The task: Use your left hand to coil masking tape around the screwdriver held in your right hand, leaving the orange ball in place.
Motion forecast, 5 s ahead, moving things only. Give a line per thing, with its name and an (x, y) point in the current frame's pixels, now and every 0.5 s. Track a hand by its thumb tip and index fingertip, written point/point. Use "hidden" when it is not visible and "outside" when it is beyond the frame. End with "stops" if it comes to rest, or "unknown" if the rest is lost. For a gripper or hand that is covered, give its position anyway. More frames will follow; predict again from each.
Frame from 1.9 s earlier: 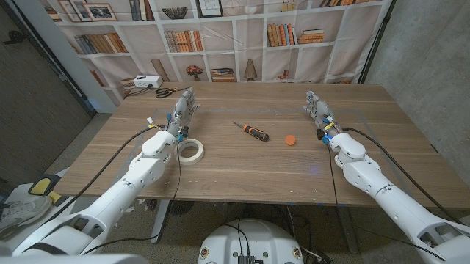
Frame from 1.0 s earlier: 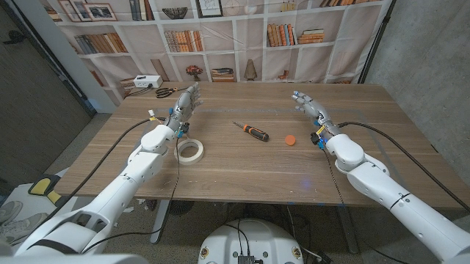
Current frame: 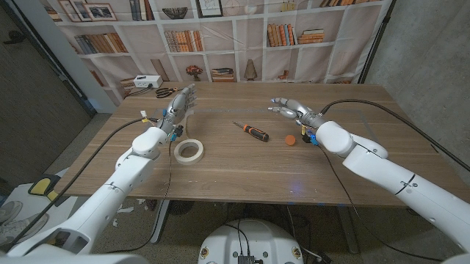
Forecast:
right robot hand: (268, 109)/(271, 100) (263, 118)/(264, 105) (257, 124)/(260, 108) (253, 130)/(255, 114) (250, 131)/(251, 119) (250, 132)/(250, 121) (251, 132)/(250, 123) (253, 131)/(252, 123) (255, 131)/(254, 123) stops

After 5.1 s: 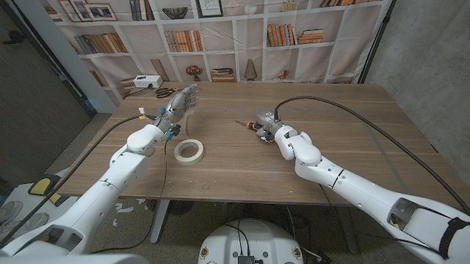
orange and black screwdriver: (255, 128) (257, 117) (258, 112) (260, 110) (261, 107) stops
left robot hand: (198, 104)/(196, 85) (201, 106)/(205, 94) (210, 111)/(204, 104) (206, 124)/(202, 113) (202, 138)/(200, 121) (200, 145)/(197, 128) (199, 149)/(196, 134) (198, 154)/(194, 139) (195, 158)/(191, 143) (192, 160)/(188, 146) (192, 159)/(187, 146)
right robot hand: (258, 133)/(256, 122) (260, 124)/(258, 113) (262, 121)/(260, 109) (264, 118)/(262, 106) (265, 116)/(264, 103) stops

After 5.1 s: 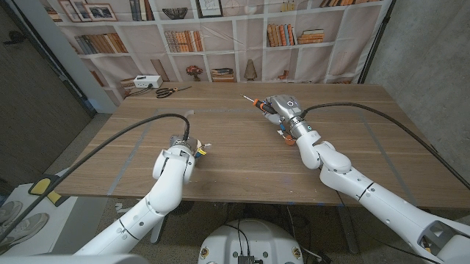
orange and black screwdriver: (261, 106) (261, 106) (260, 105) (259, 104) (259, 104) (259, 104) (261, 107) (260, 109) (255, 110) (250, 109) (245, 108)
masking tape roll: (188, 151) (187, 150) (187, 147) (188, 123) (191, 110) (196, 99) (207, 87) (217, 76) (224, 74) (231, 74) (238, 75)
left robot hand: (192, 159)/(187, 146) (192, 158)/(187, 145) (192, 155)/(187, 142) (195, 135)/(189, 123) (196, 122)/(191, 110) (200, 109)/(195, 98) (213, 93)/(207, 84) (223, 81)/(216, 72) (230, 77)/(222, 69) (235, 77)/(229, 68) (241, 77)/(235, 68)
right robot hand: (265, 114)/(265, 102) (265, 114)/(265, 102) (264, 114)/(264, 101) (263, 113)/(263, 101) (263, 113)/(263, 100) (264, 113)/(264, 101) (266, 116)/(266, 103) (264, 119)/(265, 106) (260, 119)/(260, 106) (255, 117)/(254, 105) (249, 116)/(249, 103)

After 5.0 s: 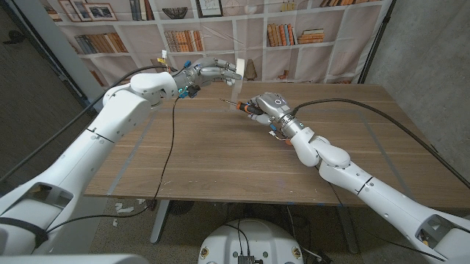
orange and black screwdriver: (245, 108) (245, 106) (247, 104) (250, 103) (254, 101) (258, 93) (264, 85) (269, 79) (269, 76) stops
masking tape roll: (239, 75) (240, 77) (240, 79) (240, 79) (242, 80) (243, 89) (244, 94) (243, 97) (240, 97) (238, 97) (235, 97)
left robot hand: (241, 77)/(235, 68) (243, 79)/(237, 70) (242, 81)/(237, 71) (242, 81)/(237, 71) (244, 83)/(238, 73) (245, 92)/(240, 82) (246, 98)/(241, 88) (244, 100)/(240, 90) (242, 100)/(238, 90) (240, 100)/(235, 90) (237, 99)/(232, 89)
right robot hand: (249, 116)/(248, 103) (250, 114)/(249, 101) (252, 112)/(251, 99) (255, 111)/(253, 98) (258, 109)/(256, 97) (261, 101)/(262, 88) (267, 94)/(269, 81) (271, 89)/(274, 76) (270, 87)/(275, 74) stops

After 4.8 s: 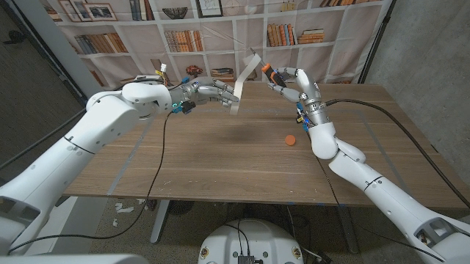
orange and black screwdriver: (270, 73) (271, 73) (270, 74) (266, 74) (260, 80) (254, 86) (255, 86) (256, 87) (256, 90) (254, 97) (254, 97)
masking tape roll: (236, 98) (233, 95) (230, 94) (228, 94) (230, 89) (233, 84) (231, 75) (230, 66) (227, 76) (223, 116) (227, 124)
left robot hand: (239, 100)/(234, 90) (235, 98)/(230, 88) (232, 95)/(227, 86) (231, 95)/(225, 87) (233, 90)/(227, 81) (235, 86)/(230, 76) (234, 77)/(228, 67) (232, 68)/(227, 58) (231, 59)/(228, 50) (231, 50)/(233, 42) (230, 51)/(233, 44)
right robot hand: (269, 85)/(276, 71) (270, 86)/(276, 72) (270, 86)/(275, 72) (266, 84)/(269, 70) (263, 89)/(263, 77) (259, 94)/(256, 83) (260, 95)/(258, 84) (261, 97)/(259, 85) (260, 99)/(258, 87) (257, 104)/(254, 93) (256, 104)/(253, 93)

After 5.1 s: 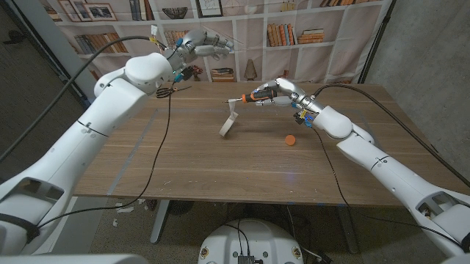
orange and black screwdriver: (253, 97) (253, 95) (252, 94) (252, 92) (251, 92) (250, 92) (250, 91) (250, 90) (253, 89) (257, 88) (259, 87)
masking tape roll: (228, 124) (228, 124) (225, 127) (229, 131) (235, 131) (239, 130) (239, 129) (239, 129) (235, 128) (230, 126) (226, 125)
left robot hand: (229, 51)/(233, 45) (225, 73)/(219, 65) (218, 96)/(209, 87) (215, 116)/(203, 105) (223, 130)/(210, 117) (234, 135)/(225, 125) (236, 133)/(227, 123) (238, 131)/(229, 121) (235, 129)/(227, 117) (231, 126)/(223, 113) (228, 125)/(220, 111)
right robot hand: (256, 103)/(253, 92) (255, 102)/(252, 91) (255, 100)/(251, 89) (254, 98)/(251, 87) (253, 98)/(250, 87) (253, 98)/(250, 87) (253, 97)/(250, 86) (253, 97)/(250, 86) (255, 96)/(253, 85) (259, 95)/(256, 83) (261, 94)/(258, 82)

